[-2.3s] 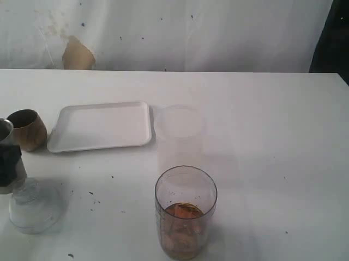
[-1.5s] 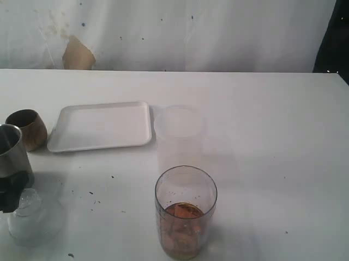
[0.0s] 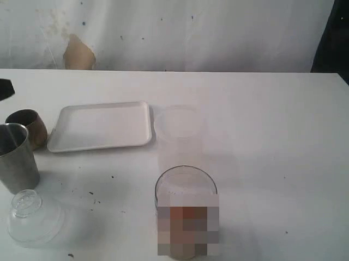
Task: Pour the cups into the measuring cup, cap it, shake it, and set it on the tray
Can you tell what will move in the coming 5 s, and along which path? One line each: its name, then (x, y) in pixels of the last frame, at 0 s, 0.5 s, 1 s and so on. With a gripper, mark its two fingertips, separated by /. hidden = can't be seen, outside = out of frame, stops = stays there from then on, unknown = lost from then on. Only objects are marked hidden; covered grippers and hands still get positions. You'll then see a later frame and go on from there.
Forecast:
clear domed shaker lid: (34, 219) (34, 219) (34, 219) (34, 219) (34, 219) (35, 217) (40, 199) (90, 154) (137, 123) (160, 144) (180, 165)
robot's left gripper: (7, 81)/(7, 81) outside outside outside/(31, 190) (13, 192)/(50, 208) (20, 200)/(43, 209) (24, 178)/(47, 186) (57, 144)/(80, 157) (129, 95)/(153, 112) (160, 119)/(178, 144) (165, 132)/(182, 158)

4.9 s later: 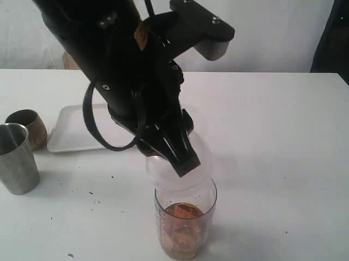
clear domed shaker lid: (179, 160) (181, 174) (181, 179) (181, 184) (182, 188) (182, 188) (182, 189) (182, 189) (183, 189) (185, 187) (185, 186)
robot's left gripper: (163, 128)/(180, 154) (172, 141)/(189, 167) (177, 138)/(194, 164) (180, 141)/(198, 167) (174, 153)/(191, 179) (176, 156)/(193, 182) (175, 169)/(191, 195) (176, 173)/(192, 199) (170, 166)/(198, 208) (181, 142)/(221, 191) (156, 104)/(179, 127)

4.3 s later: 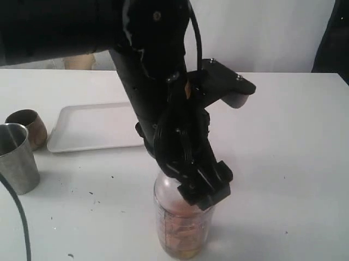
robot's left gripper: (176, 155)/(211, 201) (173, 114)/(214, 160) (66, 86)/(66, 87) outside outside outside stops
robot's right gripper: outside outside outside outside outside outside (304, 174)/(304, 174) (225, 252)/(240, 229) (204, 255)/(233, 206) (178, 249)/(205, 196) (153, 234)/(180, 186)

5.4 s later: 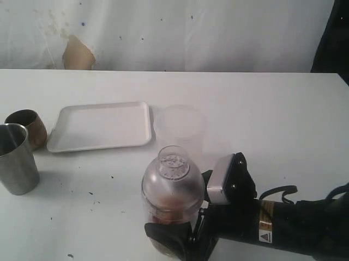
clear domed shaker lid: (173, 180) (181, 157) (221, 56) (241, 38) (247, 51) (249, 63) (247, 72) (245, 81) (228, 91) (213, 89) (210, 89)
clear measuring shaker cup: (173, 211) (178, 194) (210, 112) (230, 101) (237, 114) (248, 122) (262, 122) (277, 121) (279, 111) (270, 90) (266, 73)
robot's right gripper: (144, 229)/(170, 187) (138, 228)/(163, 183) (194, 95)/(238, 80) (180, 100)/(221, 75) (199, 107)/(242, 91) (211, 105)/(256, 94) (219, 99)/(265, 92) (239, 107)/(280, 78) (245, 122)/(262, 77) (245, 109)/(246, 62) (247, 94)/(238, 48)

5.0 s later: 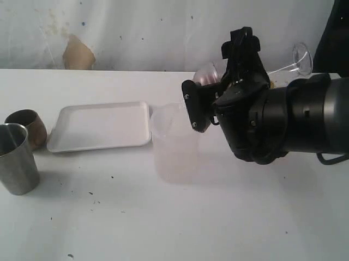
clear domed shaker lid: (210, 89) (210, 83) (213, 85) (212, 81) (212, 77) (201, 73) (194, 70) (196, 70) (196, 68) (178, 34) hidden
clear measuring shaker cup: (266, 73) (264, 58) (262, 52) (259, 46) (257, 41) (247, 33) (239, 27) (238, 25) (237, 23) (226, 23) (157, 21)
robot's right gripper: (247, 94)/(238, 48) (249, 83)/(234, 39) (254, 81)/(228, 42) (253, 75)/(225, 37) (251, 67)/(220, 31) (236, 57)/(203, 20) (236, 52)/(199, 20) (237, 51)/(197, 21) (235, 52)/(195, 23) (221, 39)/outside (95, 21)/outside

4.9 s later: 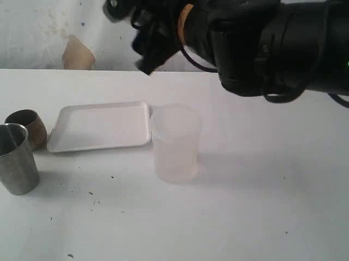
clear domed shaker lid: hidden (74, 2) (85, 56) (83, 62) (81, 68) (79, 71) stops
clear measuring shaker cup: (173, 14) (89, 52) (92, 97) (90, 102) (88, 107) (85, 109) stops
robot's right gripper: (127, 27)/outside (51, 40)/(99, 24) (67, 88)/(104, 78) (69, 100)/(105, 89) (63, 94)/(100, 83) (51, 91)/(95, 76) (53, 101)/(99, 84) (58, 100)/(100, 85) outside outside outside

